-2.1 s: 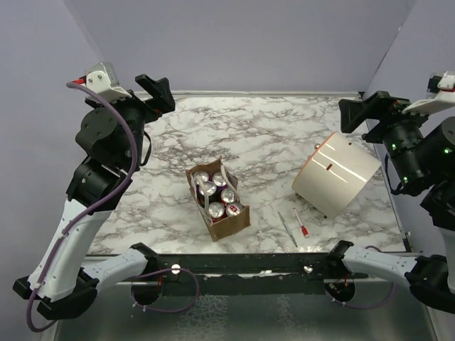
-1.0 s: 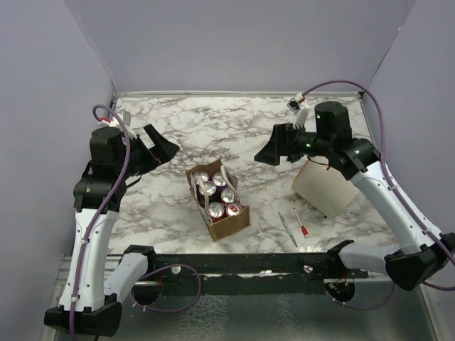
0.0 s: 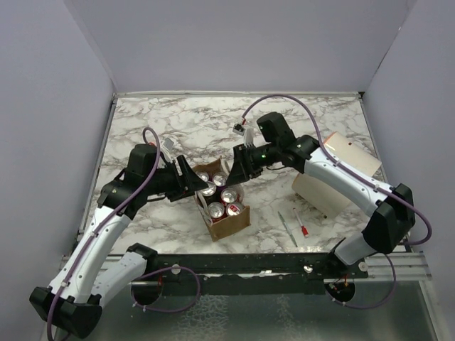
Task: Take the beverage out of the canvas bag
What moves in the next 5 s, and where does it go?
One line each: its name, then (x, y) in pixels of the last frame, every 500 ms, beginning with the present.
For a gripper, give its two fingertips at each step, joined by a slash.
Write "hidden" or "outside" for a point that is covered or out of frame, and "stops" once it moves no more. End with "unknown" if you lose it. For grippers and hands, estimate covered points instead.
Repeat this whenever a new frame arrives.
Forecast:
black can: (208, 195) (208, 195) (208, 195) (208, 195) (208, 195) (208, 195) (208, 195) (208, 195) (207, 191) (209, 178) (210, 147)
robot's left gripper: (196, 191)/(207, 185) (186, 203)/(190, 199) (187, 212)/(188, 210) (186, 211)/(187, 210) (183, 209)/(184, 208) (182, 209)/(183, 208) (184, 209)/(184, 208) (185, 212)/(185, 211) (185, 211)/(186, 211) (187, 213)/(188, 212) (187, 207)/(188, 206)
robot's right gripper: (227, 184)/(231, 182) (245, 177)/(249, 176) (255, 178)/(266, 173) (228, 152)/(247, 141) (203, 192)/(217, 179) (200, 197)/(215, 183) (201, 200)/(215, 186) (202, 197)/(214, 186) (200, 191)/(213, 180) (202, 179)/(217, 169) (213, 141)/(230, 129)

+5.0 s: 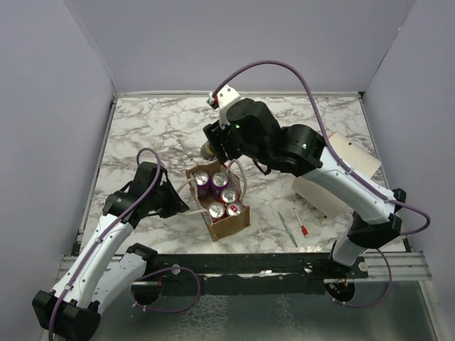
black can: (210, 147) (246, 112) (247, 120) (249, 130) stops
robot's right gripper: (211, 146)/(227, 134) (226, 105)/(242, 96) (246, 115)/(261, 112) (244, 122)/(258, 119) (244, 124)/(257, 122) (243, 125)/(257, 123) (239, 124)/(259, 120) (242, 130)/(264, 125) (229, 156)/(250, 145) (212, 198)/(226, 184) (226, 209)/(239, 197)

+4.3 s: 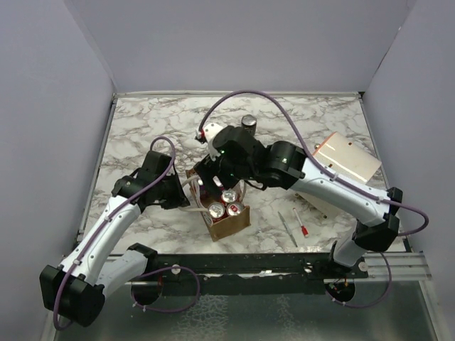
silver and blue can: (234, 213) hidden hidden hidden hidden hidden hidden (235, 204) (231, 194) (220, 162) (233, 152)
robot's right gripper: (206, 185)/(223, 169) (224, 207)/(236, 195) (225, 212)/(240, 198) (225, 216)/(241, 201) (225, 217)/(241, 203) (226, 217)/(239, 205) (227, 213)/(238, 203) (225, 205)/(237, 195) (221, 194)/(233, 183) (218, 163)/(232, 152) (239, 107)/(255, 99)

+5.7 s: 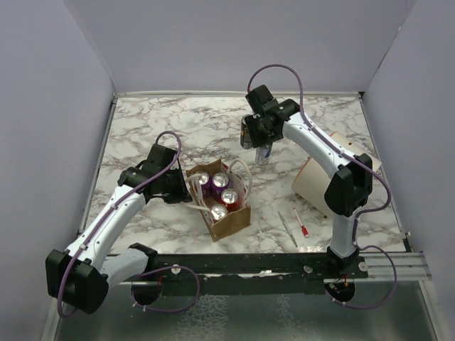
silver and blue can: (264, 149) (255, 150) stops
robot's right gripper: (256, 146)/(269, 142) (249, 146)/(261, 142) (247, 146)/(259, 142) (243, 146)/(261, 139) (247, 143)/(267, 136) (253, 136)/(274, 129) (218, 157)/(237, 144) (214, 191)/(227, 180) (219, 193)/(235, 183) (218, 195)/(237, 187) (220, 201)/(239, 192)

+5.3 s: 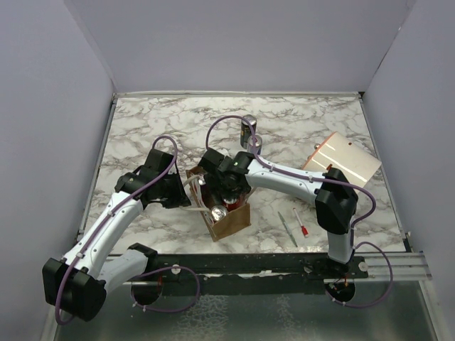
red can: (230, 200) (230, 200) (231, 199) (233, 197) (223, 188) (219, 169) (247, 153) (272, 150) (264, 171) (260, 172) (259, 172)
robot's right gripper: (220, 202)/(239, 193) (220, 202)/(236, 194) (220, 201)/(236, 193) (221, 197)/(237, 189) (213, 184)/(230, 176) (211, 165)/(228, 156) (238, 130)/(258, 121) (262, 148)/(281, 142) (254, 166)/(271, 160) (251, 168)/(267, 163) (251, 168)/(266, 163)

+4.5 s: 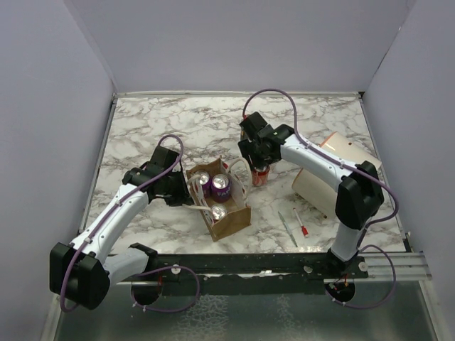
robot's right gripper: (251, 168)/(267, 163) (251, 168)/(266, 163) (249, 169)/(266, 162) (248, 153)/(268, 146) (216, 157)/(233, 146) (211, 190)/(226, 176) (215, 190)/(231, 177) (215, 191)/(232, 178) (212, 192)/(228, 179) stops

